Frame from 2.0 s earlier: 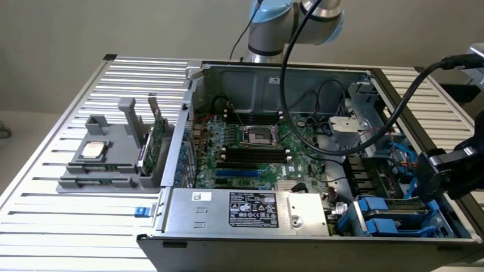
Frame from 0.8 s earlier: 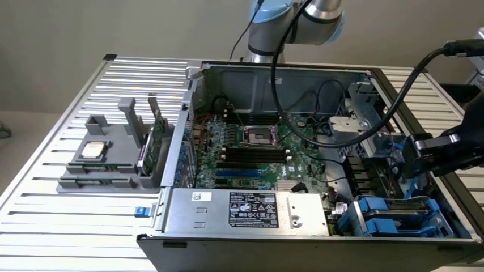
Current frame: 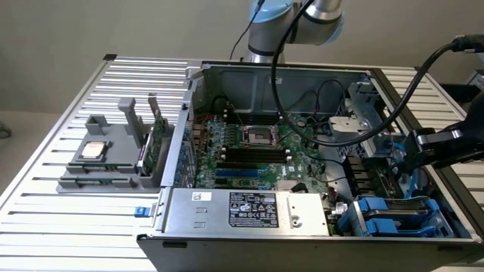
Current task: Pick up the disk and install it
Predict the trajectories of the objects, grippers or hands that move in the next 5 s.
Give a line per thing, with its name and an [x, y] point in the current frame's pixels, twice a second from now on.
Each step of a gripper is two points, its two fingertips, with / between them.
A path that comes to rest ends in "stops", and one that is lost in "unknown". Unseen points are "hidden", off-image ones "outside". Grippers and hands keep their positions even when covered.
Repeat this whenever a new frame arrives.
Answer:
gripper: [434, 162]/[409, 163] [436, 162]/[411, 163] [437, 162]/[412, 163] [440, 162]/[414, 163] [443, 162]/[418, 164] [444, 163]/[418, 165] [443, 164]/[417, 166] [440, 165]/[413, 166] [432, 165]/[406, 166] [430, 168]/[403, 168] [429, 169]/[403, 170]

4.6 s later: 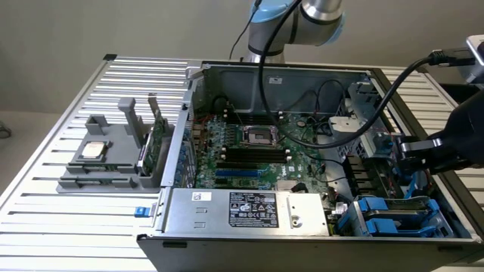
gripper: [430, 168]/[403, 169] [429, 169]/[403, 170] [428, 166]/[401, 166] [425, 163]/[399, 163] [426, 164]/[399, 163] [426, 165]/[400, 164] [427, 165]/[397, 163] [432, 166]/[394, 164] [431, 168]/[394, 167] [429, 170]/[397, 169] [427, 171]/[402, 170]

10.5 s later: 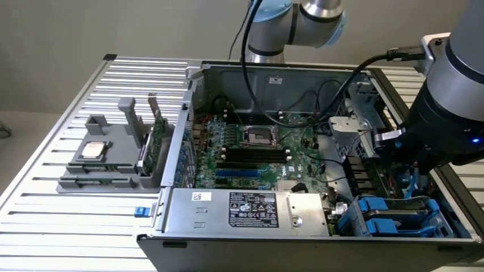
gripper: [419, 168]/[400, 168] [421, 172]/[401, 172] [420, 171]/[401, 171] [419, 169]/[400, 169] [420, 169]/[400, 169] [414, 171]/[408, 171] [415, 172]/[409, 172] [413, 169]/[408, 169] [411, 163]/[406, 164] stops

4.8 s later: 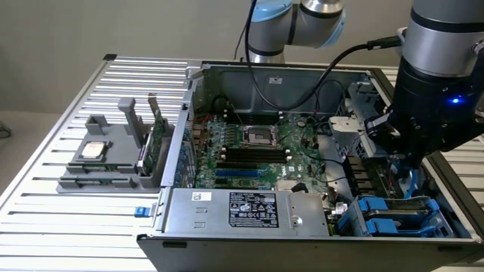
gripper: [410, 164]/[404, 165] [409, 166]/[404, 167] [409, 168]/[403, 168] [408, 170]/[402, 170] [407, 170]/[401, 170] [406, 171]/[400, 171] [406, 173]/[401, 173] [408, 175]/[402, 175] [409, 178]/[403, 178] [410, 181]/[404, 181] [410, 184]/[404, 184]

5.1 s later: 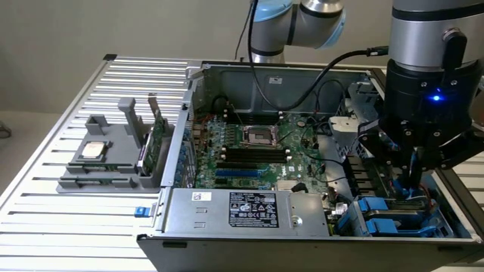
gripper: [410, 185]/[404, 184] [410, 187]/[404, 186] [411, 188]/[405, 187] [412, 188]/[403, 187] [422, 189]/[394, 186] [428, 189]/[389, 185] [432, 186]/[391, 181] [432, 183]/[391, 178] [431, 179]/[391, 174] [434, 177]/[394, 172] [438, 176]/[397, 170]

